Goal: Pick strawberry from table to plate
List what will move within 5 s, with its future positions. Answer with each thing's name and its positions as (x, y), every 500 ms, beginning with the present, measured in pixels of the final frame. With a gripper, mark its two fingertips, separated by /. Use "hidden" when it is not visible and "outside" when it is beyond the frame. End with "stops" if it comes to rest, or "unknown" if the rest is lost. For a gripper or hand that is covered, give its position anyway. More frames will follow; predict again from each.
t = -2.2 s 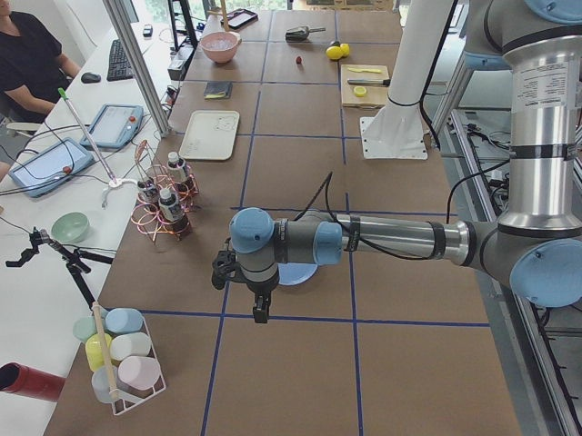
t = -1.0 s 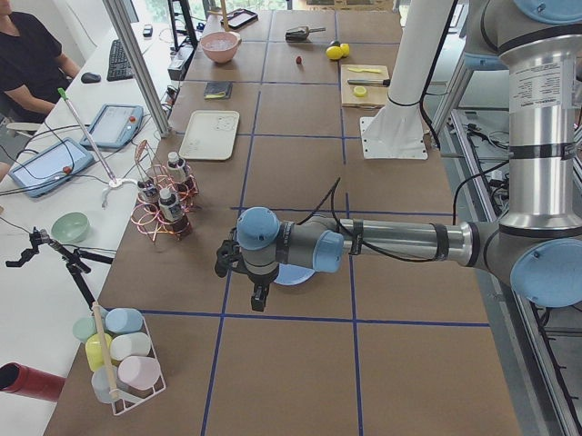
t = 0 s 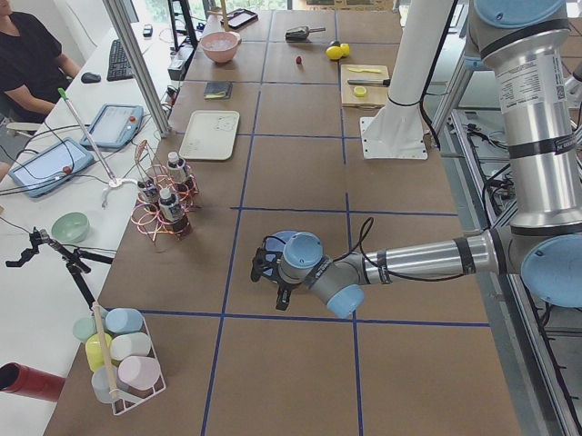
blue plate: (289, 258) (289, 258) (289, 258) (289, 258) (290, 253) (294, 239) (279, 209) (282, 180) (285, 151) (289, 125) (292, 130)
robot's left gripper: (280, 301)/(286, 273) (279, 296)/(285, 269) (276, 294)/(280, 268) (280, 292)/(283, 268) (283, 287)/(285, 279) (293, 270)/(293, 268) (272, 230)/(272, 228) (269, 178)/(269, 176) (282, 147)/(282, 146) (298, 141)/(298, 140) (302, 147)/(298, 135)
robot's right gripper: outside outside outside outside outside outside (281, 3)/outside (275, 23)/(277, 17) (282, 36)/(284, 30) (287, 41)/(289, 34) (289, 44)/(290, 38)

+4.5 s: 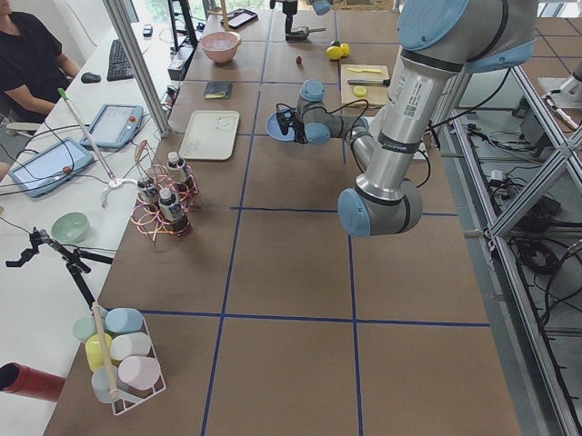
red strawberry: (298, 60) (298, 60) (298, 60) (298, 60) (298, 60) (298, 59) (297, 57) (289, 67) (287, 85) (292, 106) (293, 122)
robot's left gripper: (297, 141)/(297, 140) (302, 147)/(298, 135) (296, 146)/(290, 128) (293, 142)/(287, 123) (291, 142)/(285, 123) (290, 142)/(284, 123) (288, 142)/(282, 123) (280, 156)/(277, 137) (268, 182)/(268, 162) (252, 213)/(258, 192) (242, 229)/(251, 208)
robot's right gripper: (287, 40)/(288, 34) (289, 44)/(290, 38) (294, 52)/(294, 44) (300, 60)/(299, 52) (300, 62)/(300, 55) (300, 62)/(300, 58) (298, 59)/(297, 57) (288, 64)/(287, 62) (288, 90)/(287, 87) (297, 118)/(296, 114) (296, 129)/(296, 125)

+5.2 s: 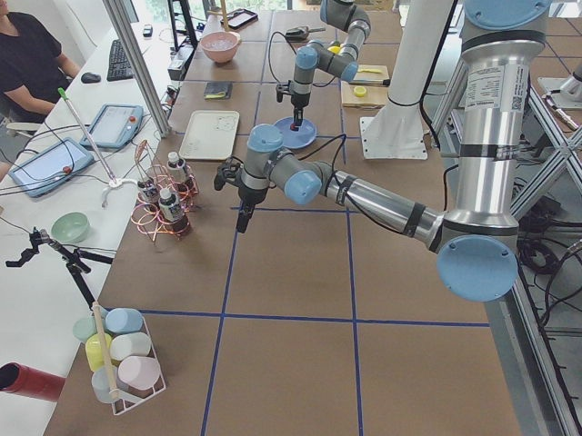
robot's left gripper: (241, 231)/(250, 209) (239, 235)/(247, 213) (238, 237)/(246, 215) (238, 236)/(246, 215) (237, 236)/(245, 214) (235, 241)/(244, 218) (236, 268)/(249, 243) (255, 290)/(266, 261) (259, 294)/(269, 264) (263, 301)/(271, 271) (266, 309)/(274, 278)
robot's right gripper: (295, 130)/(295, 126) (293, 134)/(292, 129) (292, 134)/(292, 130) (293, 135)/(293, 128) (292, 133)/(292, 121) (283, 101)/(283, 89) (270, 56)/(268, 46) (277, 22)/(273, 14) (289, 5)/outside (291, 1)/outside (290, 1)/outside

